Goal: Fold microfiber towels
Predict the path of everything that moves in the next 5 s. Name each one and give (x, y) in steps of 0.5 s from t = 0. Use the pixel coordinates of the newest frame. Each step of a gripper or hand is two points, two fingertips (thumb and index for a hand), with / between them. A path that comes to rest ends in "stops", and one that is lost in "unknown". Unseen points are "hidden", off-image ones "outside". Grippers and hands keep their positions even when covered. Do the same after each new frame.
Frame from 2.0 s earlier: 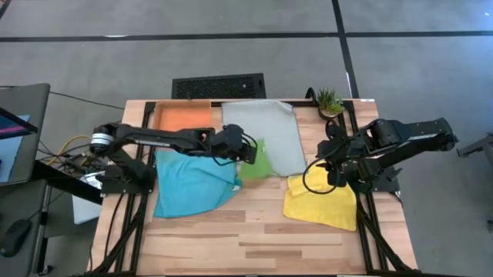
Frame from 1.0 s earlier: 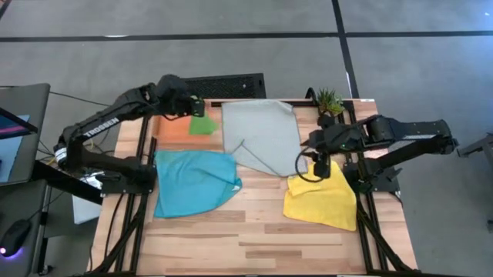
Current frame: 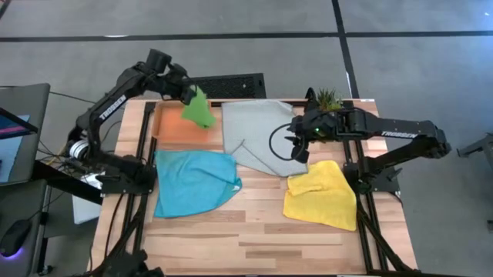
green microfiber towel: (198, 110) (195, 116) (191, 122) (187, 121) (183, 121) stops
robot's left gripper: (196, 94)/(196, 94) (181, 103)/(181, 103) (182, 108)/(182, 108) (173, 106)/(173, 106) (172, 109)/(172, 109) (167, 107)/(172, 111) (179, 106)/(185, 110) (187, 142)/(193, 148) (170, 183)/(176, 190) (164, 193)/(171, 199) (164, 193)/(171, 200)
robot's right gripper: (285, 137)/(288, 129) (286, 136)/(288, 128) (287, 132)/(290, 124) (287, 132)/(290, 124) (287, 132)/(290, 124) (287, 132)/(290, 124) (295, 138)/(296, 129) (288, 166)/(285, 157) (254, 184)/(251, 176) (233, 196)/(229, 189) (224, 199)/(219, 193)

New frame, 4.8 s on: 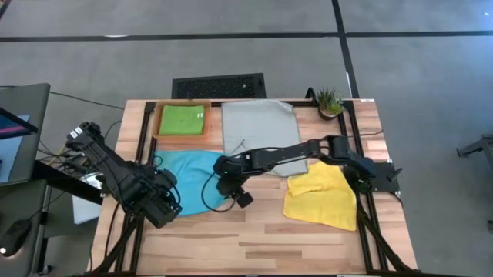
blue microfiber towel: (195, 182) (195, 182) (196, 183) (200, 185) (208, 190) stops
robot's left gripper: (164, 193)/(170, 200) (164, 193)/(171, 200) (164, 193)/(171, 200) (164, 193)/(171, 200) (164, 193)/(170, 200) (165, 193)/(171, 200) (165, 194)/(171, 201) (180, 198)/(186, 205) (192, 222)/(194, 231) (192, 231)/(193, 240) (192, 231)/(193, 240)
robot's right gripper: (225, 199)/(220, 193) (225, 200)/(220, 195) (228, 201)/(223, 196) (238, 202)/(233, 196) (253, 205)/(247, 200) (266, 204)/(261, 199) (265, 194)/(262, 190) (267, 194)/(267, 193) (264, 191)/(264, 191) (262, 190)/(261, 190) (261, 188)/(261, 188)

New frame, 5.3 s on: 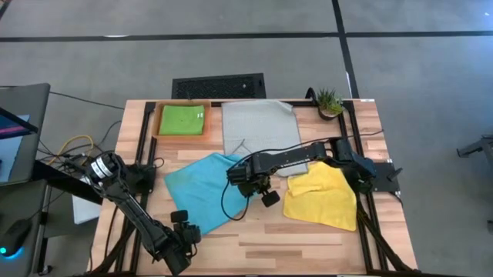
blue microfiber towel: (211, 192) (211, 192) (211, 194) (211, 196) (211, 197) (211, 196) (210, 192) (208, 189) (212, 184) (218, 189) (222, 206)
robot's left gripper: (192, 231)/(193, 240) (193, 233)/(193, 237) (193, 239)/(193, 239) (196, 244)/(196, 244) (195, 244)/(195, 244) (191, 244)/(191, 244) (194, 246)/(194, 246) (183, 226)/(183, 226) (188, 205)/(188, 205) (196, 238)/(196, 238) (192, 262)/(192, 262)
robot's right gripper: (261, 188)/(261, 188) (261, 188)/(261, 188) (261, 188)/(261, 188) (262, 188)/(261, 187) (264, 190)/(262, 186) (267, 189)/(265, 186) (271, 188)/(270, 187) (266, 171)/(266, 171) (260, 147)/(260, 146) (278, 164)/(277, 163) (280, 186)/(280, 186)

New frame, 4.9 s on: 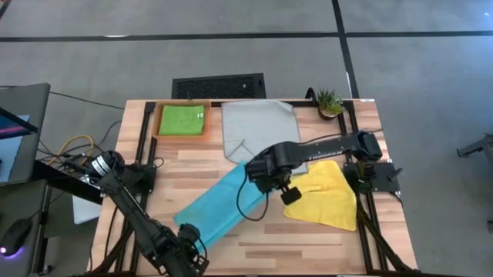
robot's left gripper: (191, 258)/(191, 258) (189, 256)/(189, 256) (181, 243)/(181, 243) (174, 234)/(174, 234) (176, 232)/(176, 232) (175, 229)/(176, 230) (173, 223)/(180, 225) (198, 245)/(203, 252) (195, 243)/(200, 249) (189, 243)/(194, 249) (185, 262)/(192, 267)
robot's right gripper: (279, 183)/(279, 183) (273, 185)/(273, 185) (254, 173)/(254, 172) (251, 169)/(251, 169) (250, 169)/(250, 169) (251, 170)/(250, 167) (252, 170)/(250, 164) (263, 175)/(260, 169) (264, 183)/(261, 176) (264, 183)/(260, 176) (270, 189)/(267, 183)

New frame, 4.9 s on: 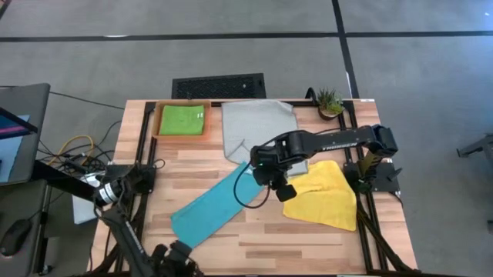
blue microfiber towel: (219, 205) (219, 205) (219, 205) (219, 205) (219, 205) (219, 205) (218, 206) (218, 206) (218, 206) (227, 199) (234, 192)
passerby's hand: outside outside outside outside outside outside outside outside (22, 55)/(18, 62) (56, 33)/(51, 39) (94, 23)/(89, 28)
robot's left gripper: (187, 258)/(193, 262) (183, 263)/(190, 267) (183, 261)/(190, 265) (185, 259)/(191, 264) (191, 243)/(196, 249) (191, 242)/(196, 248) (190, 241)/(195, 248) (191, 237)/(195, 244) (190, 242)/(191, 242) (199, 228)/(199, 228) (216, 197)/(216, 197)
robot's right gripper: (269, 189)/(266, 182) (265, 193)/(261, 188) (264, 194)/(259, 186) (263, 197)/(256, 189) (267, 198)/(260, 188) (265, 200)/(259, 190) (265, 202)/(258, 191) (265, 201)/(259, 191) (270, 197)/(264, 186) (274, 191)/(269, 179) (283, 185)/(278, 173)

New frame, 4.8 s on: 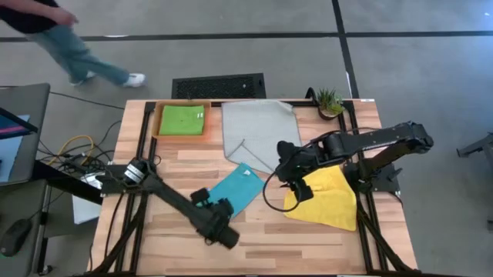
blue microfiber towel: (232, 194) (237, 189) (240, 186) (241, 185) stops
passerby's hand: (77, 21)/(72, 25) (120, 27)/(115, 32) (168, 28)/(163, 34) (223, 22)/(217, 27) (277, 15)/(272, 21) (318, 10)/(312, 16) (351, 17)/(344, 22) (401, 18)/(393, 22) (458, 3)/(450, 8) outside outside
robot's left gripper: (210, 210)/(210, 210) (227, 176)/(227, 176) (247, 169)/(247, 169) (248, 172)/(248, 172) (248, 172)/(249, 178) (245, 172)/(248, 179) (222, 176)/(225, 183) (212, 184)/(216, 191) (212, 193)/(216, 197) (216, 196)/(222, 197) (215, 194)/(221, 195)
robot's right gripper: (281, 186)/(276, 174) (289, 185)/(285, 173) (292, 184)/(288, 171) (293, 184)/(288, 171) (293, 184)/(288, 171) (293, 184)/(289, 171) (294, 184)/(290, 171) (296, 184)/(292, 171) (286, 183)/(282, 171) stops

